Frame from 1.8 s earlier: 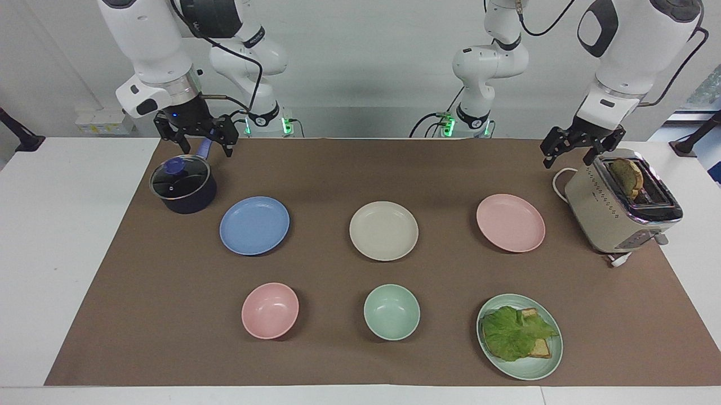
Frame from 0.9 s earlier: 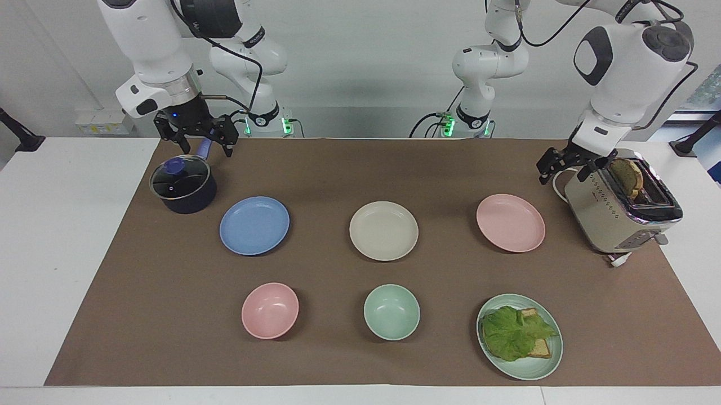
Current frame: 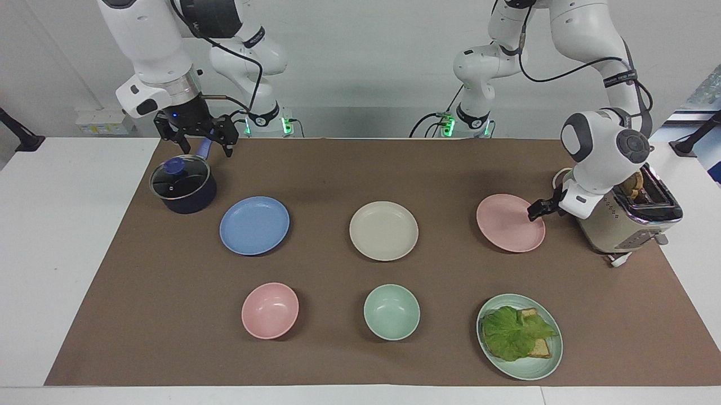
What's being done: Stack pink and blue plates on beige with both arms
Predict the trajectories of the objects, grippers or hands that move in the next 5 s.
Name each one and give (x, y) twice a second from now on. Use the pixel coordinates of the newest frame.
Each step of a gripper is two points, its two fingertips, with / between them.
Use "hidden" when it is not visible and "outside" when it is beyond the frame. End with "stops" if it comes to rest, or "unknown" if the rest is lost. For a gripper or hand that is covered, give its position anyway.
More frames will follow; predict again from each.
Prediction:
pink plate: (510, 223) (510, 223) (509, 221) (507, 217) (486, 212) (439, 212) (399, 214) (389, 225) (385, 229) stops
robot's left gripper: (533, 219)/(560, 213) (524, 215)/(548, 209) (532, 214)/(535, 213) (536, 205)/(537, 205) (525, 200)/(527, 200) (467, 200)/(468, 200) (431, 203)/(432, 202) (418, 215)/(421, 215) (414, 217)/(438, 214) (466, 226)/(495, 223) (521, 214)/(553, 212)
robot's right gripper: (189, 151)/(228, 153) (189, 151)/(228, 153) (189, 151)/(228, 153) (189, 151)/(228, 153) (188, 151)/(227, 154) (185, 151)/(224, 154) (185, 151)/(224, 154) (185, 151)/(224, 155) (184, 155)/(223, 158) (191, 189)/(227, 190) (200, 213)/(232, 213)

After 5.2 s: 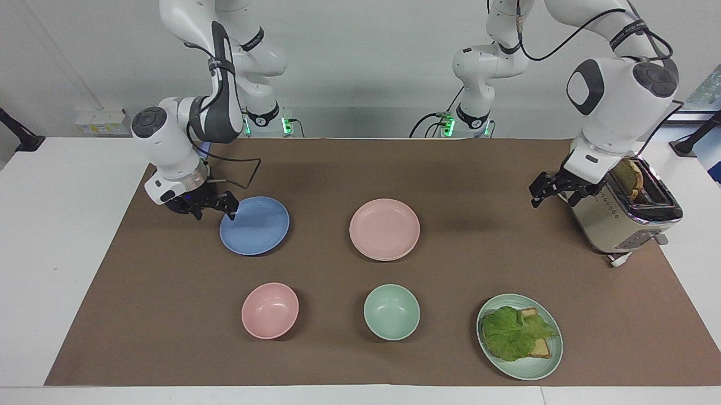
blue plate: (255, 225) (255, 225) (258, 227) (261, 223) (274, 211) (318, 206) (362, 218) (383, 219) (386, 222) (384, 226) (384, 227)
robot's left gripper: (536, 205)/(570, 204) (559, 183)/(596, 182) (561, 182)/(598, 181) (561, 182)/(598, 181) (561, 182)/(598, 181) (562, 182)/(599, 181) (565, 182)/(602, 180) stops
robot's right gripper: (201, 217)/(232, 217) (213, 224)/(236, 225) (226, 226)/(227, 226) (225, 225)/(226, 225) (234, 205)/(235, 205) (281, 203)/(282, 203) (329, 215)/(330, 215) (350, 215)/(351, 215) (350, 219)/(351, 219) (345, 218)/(354, 219) (310, 210)/(340, 212)

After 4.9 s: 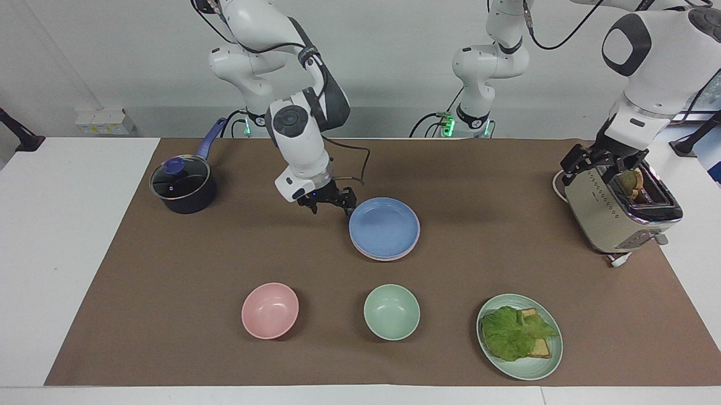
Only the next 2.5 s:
robot's right gripper: (318, 212)/(347, 213) (250, 200)/(283, 204) (187, 181)/(223, 187) (166, 152)/(204, 157) (172, 144)/(211, 149) (174, 144)/(214, 148)

